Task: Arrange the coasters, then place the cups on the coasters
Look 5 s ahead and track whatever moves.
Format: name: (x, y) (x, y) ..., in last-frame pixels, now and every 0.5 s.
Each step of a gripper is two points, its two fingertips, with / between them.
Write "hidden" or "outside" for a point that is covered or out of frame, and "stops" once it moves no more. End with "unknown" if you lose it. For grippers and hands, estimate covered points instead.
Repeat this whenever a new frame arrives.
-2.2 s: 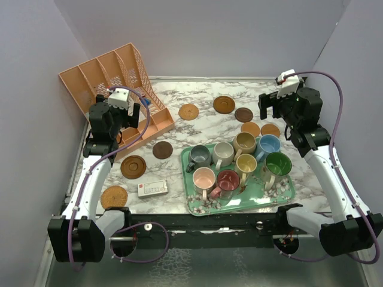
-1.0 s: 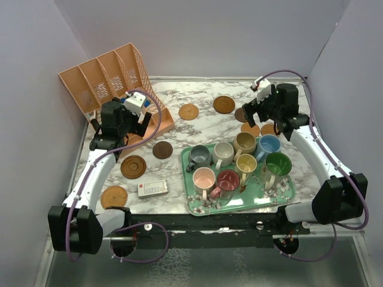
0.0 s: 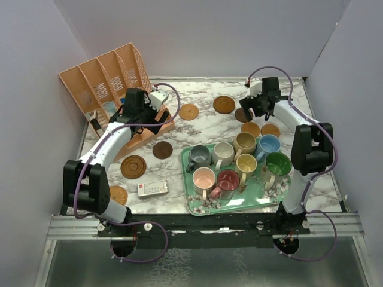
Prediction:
brown ringed wooden coaster: (224, 105) (224, 105) (224, 105) (223, 105) (223, 105) (222, 106) (222, 105) (238, 103) (259, 102) (262, 103) (262, 103)
robot's left gripper: (144, 113)/(161, 125) (148, 115)/(164, 126) (149, 116)/(165, 128) (150, 116)/(166, 128) (150, 116)/(166, 128) (149, 114)/(166, 126) (149, 114)/(165, 126) (149, 114)/(165, 126) (149, 115)/(165, 127) (149, 116)/(165, 128) (148, 120)/(163, 133)
robot's right gripper: (245, 117)/(260, 108) (241, 111)/(254, 105) (236, 113)/(248, 107) (224, 107)/(235, 100) (214, 111)/(224, 104) (212, 110)/(219, 105) (208, 110)/(214, 105) (231, 103)/(237, 99) (251, 105)/(257, 102) (251, 106)/(261, 102) (248, 100)/(259, 95)

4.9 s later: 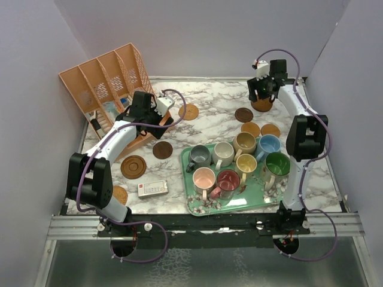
brown ringed wooden coaster: (133, 167) (133, 167) (133, 167) (133, 167) (143, 161) (163, 148) (180, 134) (192, 124) (203, 119) (210, 115) (211, 114)
dark walnut coaster: (162, 150) (162, 150) (162, 150) (162, 150) (165, 149) (183, 139) (201, 131) (212, 129) (217, 130) stops
robot's left gripper: (148, 118)/(163, 132) (133, 147)/(144, 162) (130, 157)/(138, 170) (137, 160)/(140, 167) (152, 155)/(154, 159) (172, 141)/(174, 144) (189, 127)/(192, 130) (202, 120)/(204, 123) (212, 115)/(215, 117) (218, 109)/(222, 111) (217, 99)/(225, 104)
robot's right gripper: (249, 99)/(260, 94) (240, 112)/(250, 107) (238, 114)/(247, 109) (238, 116)/(248, 111) (239, 116)/(248, 111) (239, 117)/(248, 112) (239, 117)/(248, 112) (244, 117)/(254, 111) (248, 128)/(256, 124) (243, 126)/(248, 123) (235, 124)/(240, 121)

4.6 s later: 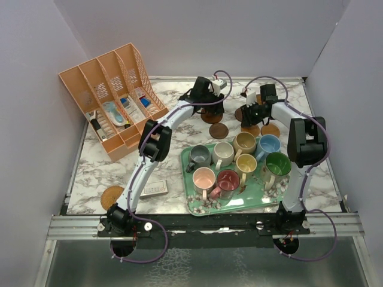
dark walnut coaster: (218, 130) (218, 130) (218, 130) (218, 130) (213, 131) (203, 131) (193, 132) stops
dark walnut coaster: (244, 115) (243, 114) (243, 113) (243, 113) (243, 113) (243, 113) (243, 113) (243, 113) (243, 113) (239, 121) (235, 124)
light orange wooden coaster: (250, 130) (248, 129) (247, 129) (244, 129) (235, 130) (224, 132) (212, 134) stops
robot's left gripper: (219, 108)/(223, 111) (216, 97)/(223, 102) (208, 101)/(215, 109) (202, 107)/(210, 116) (199, 106)/(207, 115) (188, 104)/(198, 113) (187, 102)/(197, 111) (187, 101)/(197, 110) (187, 101)/(197, 110) (186, 101)/(196, 110) (183, 100)/(194, 109)
robot's right gripper: (241, 126)/(245, 123) (237, 122)/(241, 119) (253, 125)/(258, 122) (250, 130)/(255, 127) (234, 133)/(238, 131) (220, 130)/(224, 127) (231, 112)/(237, 109) (237, 110)/(243, 107) (238, 115)/(243, 112) (233, 128)/(237, 125) (225, 117)/(229, 114)

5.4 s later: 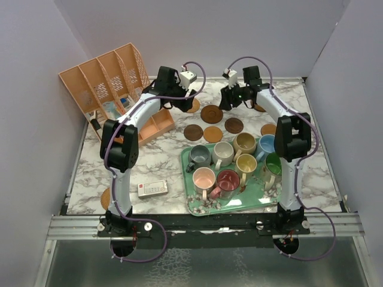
brown ringed wooden coaster: (211, 114) (214, 112) (218, 111) (227, 110) (241, 111) (249, 115) (256, 116) (263, 118) (268, 119) stops
light orange wooden coaster: (270, 132) (270, 132) (270, 132) (270, 132) (270, 132) (271, 132) (274, 133) (276, 135) stops
robot's right gripper: (218, 108)/(224, 104) (210, 112)/(221, 105) (215, 112)/(224, 106) (233, 107)/(239, 103) (245, 110)/(251, 107) (257, 115)/(262, 113) (272, 117)/(277, 116) (271, 119)/(278, 117) (265, 112)/(276, 109) (238, 120)/(246, 114) (234, 126)/(240, 121)

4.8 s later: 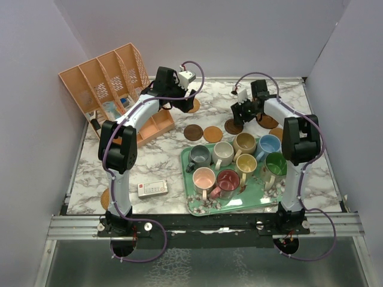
dark walnut coaster: (234, 126) (233, 126) (238, 114) (241, 107) (242, 104) stops
robot's left gripper: (180, 98)/(193, 107) (180, 98)/(193, 107) (180, 99)/(192, 108) (180, 99)/(192, 108) (180, 99)/(192, 108) (180, 99)/(192, 108) (180, 99)/(192, 108) (177, 99)/(189, 107) (151, 90)/(167, 97) stops
robot's right gripper: (234, 124)/(241, 119) (237, 123)/(241, 120) (241, 108)/(245, 106) (244, 101)/(248, 99) (242, 97)/(246, 96) (239, 98)/(243, 96) (237, 99)/(243, 96) (227, 97)/(234, 92) (196, 121)/(202, 113) (190, 132)/(197, 121) (195, 125)/(201, 117)

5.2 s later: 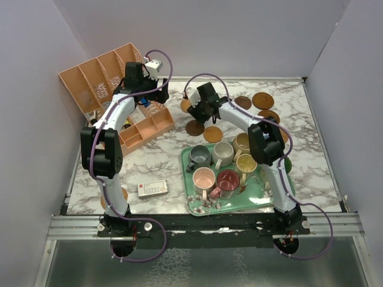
dark walnut coaster: (195, 127) (212, 116) (228, 115) (238, 117) (244, 118) (245, 118) stops
robot's right gripper: (198, 121)/(204, 114) (218, 112)/(224, 107) (233, 118)/(238, 113) (245, 119)/(250, 115) (251, 118)/(255, 115) (252, 119)/(256, 116) (252, 121)/(256, 117) (249, 122)/(253, 118) (246, 120)/(250, 117) (243, 120)/(247, 117) (241, 120)/(245, 117)

